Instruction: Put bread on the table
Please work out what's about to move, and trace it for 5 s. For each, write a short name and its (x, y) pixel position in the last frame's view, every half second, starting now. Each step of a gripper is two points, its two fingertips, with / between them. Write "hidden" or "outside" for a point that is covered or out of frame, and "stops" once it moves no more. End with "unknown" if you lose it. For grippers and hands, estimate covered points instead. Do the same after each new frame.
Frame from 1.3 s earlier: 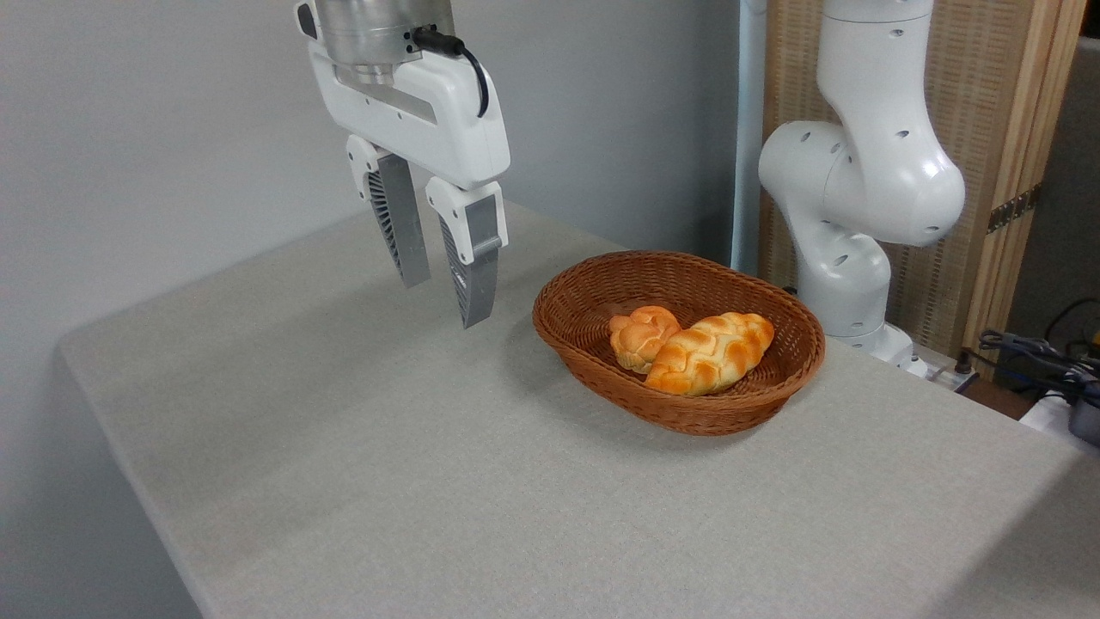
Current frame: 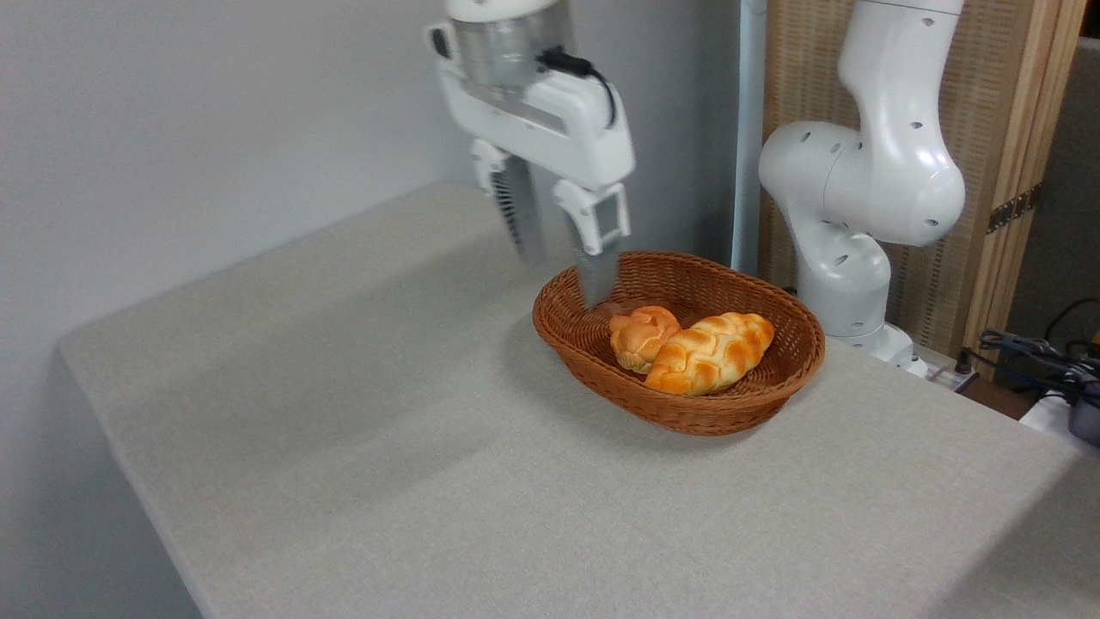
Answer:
long braided bread loaf: (710, 354) (710, 354) (710, 354) (710, 355) (712, 358) (709, 355) (671, 324) (585, 305) (439, 363) (394, 424) (398, 453)
white two-finger robot gripper: (534, 263)/(596, 304) (623, 288)/(680, 331) (696, 313)/(749, 357) (702, 334)/(753, 373) (707, 344)/(744, 372) (709, 344)/(734, 363) (675, 303)/(700, 322) (590, 284)/(610, 303) (443, 343)/(459, 364) (390, 382)/(409, 412) (369, 362)/(405, 405)

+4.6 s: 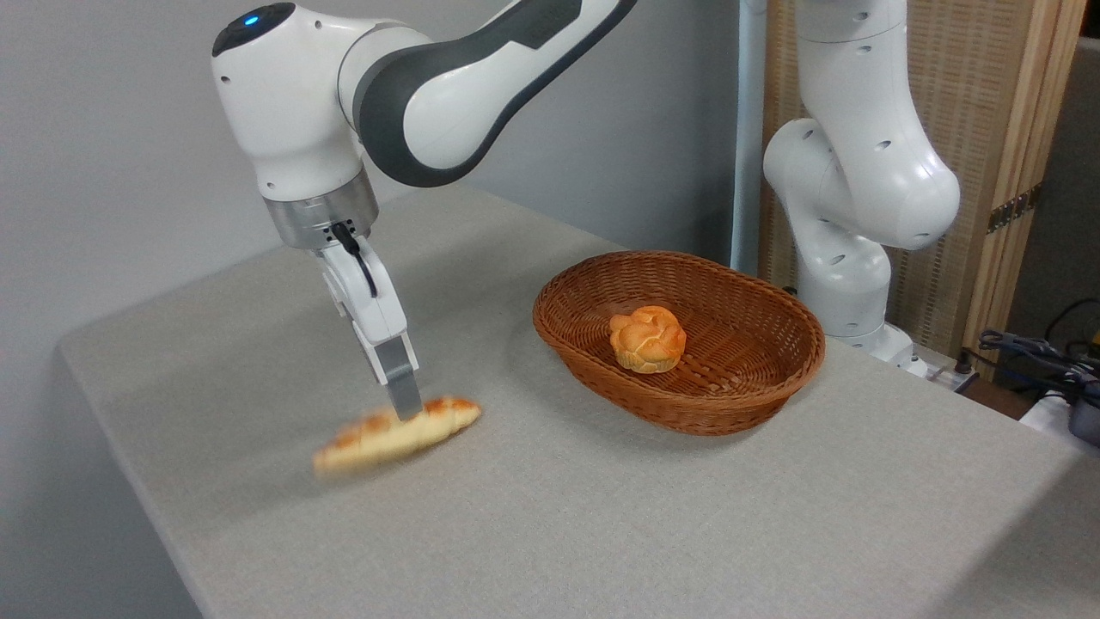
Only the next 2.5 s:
long braided bread loaf: (397, 435) (399, 457) stops
white two-finger robot gripper: (388, 382)/(411, 416) (364, 358)/(404, 402) (401, 287)/(466, 328) (395, 288)/(457, 327) stops

